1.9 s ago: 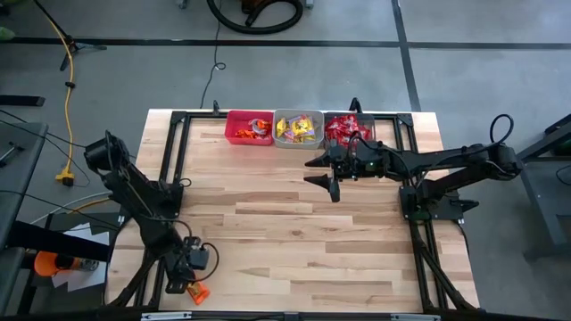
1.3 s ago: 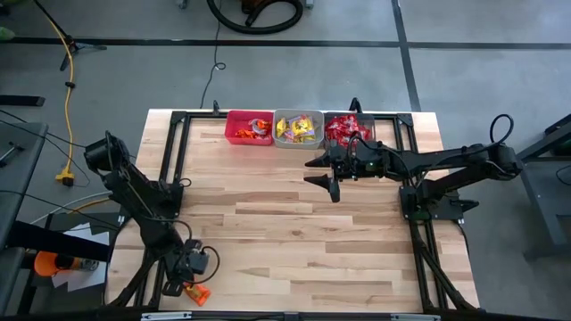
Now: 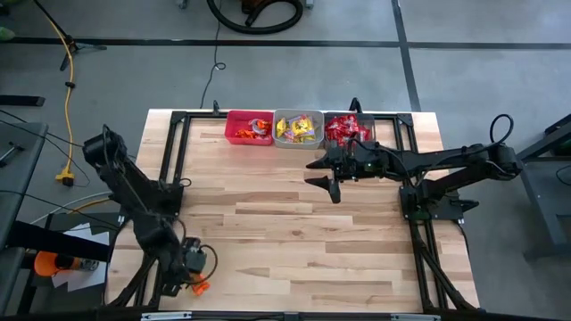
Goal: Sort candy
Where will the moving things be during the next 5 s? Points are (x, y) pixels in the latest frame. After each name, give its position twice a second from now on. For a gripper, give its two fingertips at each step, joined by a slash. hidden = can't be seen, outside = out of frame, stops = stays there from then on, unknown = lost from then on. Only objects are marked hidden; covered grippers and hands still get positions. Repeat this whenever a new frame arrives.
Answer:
orange candy packet: (196, 280) (199, 282) (211, 266) (246, 216) (274, 163) (270, 142) (266, 136) (262, 131) (259, 127) stops
robot's left gripper: (191, 276)/(188, 284) (198, 264)/(192, 277) (196, 267)/(196, 269) (242, 211)/(242, 211) (272, 170)/(272, 170) (262, 129)/(262, 129) (244, 124)/(245, 124) (258, 113)/(263, 119) (261, 159)/(261, 165) (244, 160)/(244, 160) (228, 172)/(228, 172)
robot's right gripper: (305, 181)/(306, 168) (306, 180)/(307, 168) (307, 180)/(309, 168) (303, 177)/(303, 164) (303, 186)/(302, 173) (302, 181)/(302, 168) (302, 174)/(303, 160) (304, 168)/(305, 154) (307, 163)/(307, 149) (331, 157)/(331, 156) (356, 155)/(356, 155)

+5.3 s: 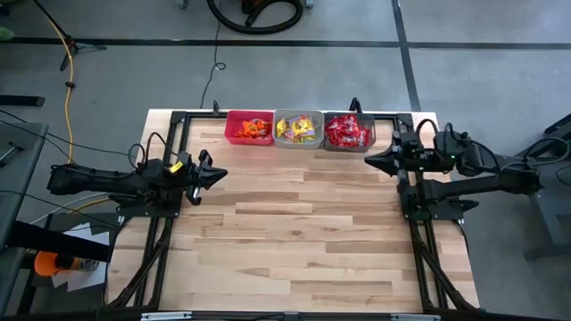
robot's right gripper: (363, 160)/(363, 160) (362, 177)/(362, 177) (359, 185)/(359, 185) (354, 189)/(354, 189) (351, 195)/(351, 195) stops

